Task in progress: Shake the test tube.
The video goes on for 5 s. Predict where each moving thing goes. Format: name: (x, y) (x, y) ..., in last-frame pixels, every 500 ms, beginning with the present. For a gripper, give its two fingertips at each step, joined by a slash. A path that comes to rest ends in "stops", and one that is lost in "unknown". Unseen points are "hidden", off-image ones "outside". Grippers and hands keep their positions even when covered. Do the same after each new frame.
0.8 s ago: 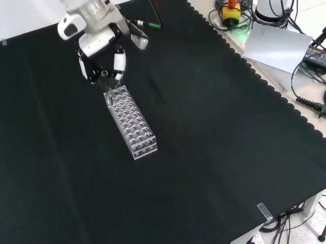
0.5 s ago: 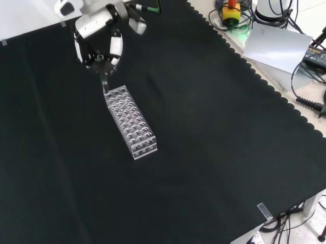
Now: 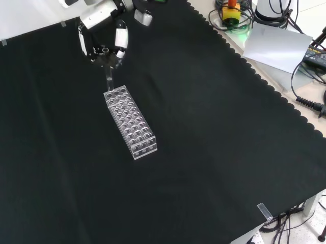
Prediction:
clear glass test tube: (108, 71) (108, 63) (108, 56) (105, 44) (103, 39) (114, 59) (128, 81) (126, 79) (109, 52) (101, 39) (107, 57)
robot gripper: (104, 62)/(111, 60) (104, 55)/(111, 53) (104, 47)/(111, 46) (100, 35)/(108, 33) (99, 30)/(106, 29) (109, 51)/(116, 49) (124, 72)/(131, 71) (121, 71)/(129, 69) (105, 44)/(112, 43) (96, 31)/(103, 30) (102, 49)/(109, 47)

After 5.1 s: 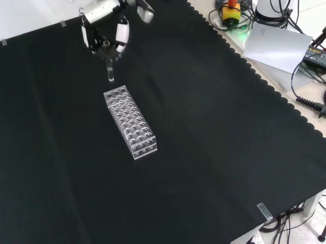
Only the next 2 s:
clear glass test tube: (109, 63) (129, 89) (127, 86) (113, 64) (98, 43)
robot gripper: (104, 54)/(112, 53) (125, 80)/(132, 79) (123, 78)/(130, 77) (108, 57)/(115, 55) (93, 35)/(100, 34)

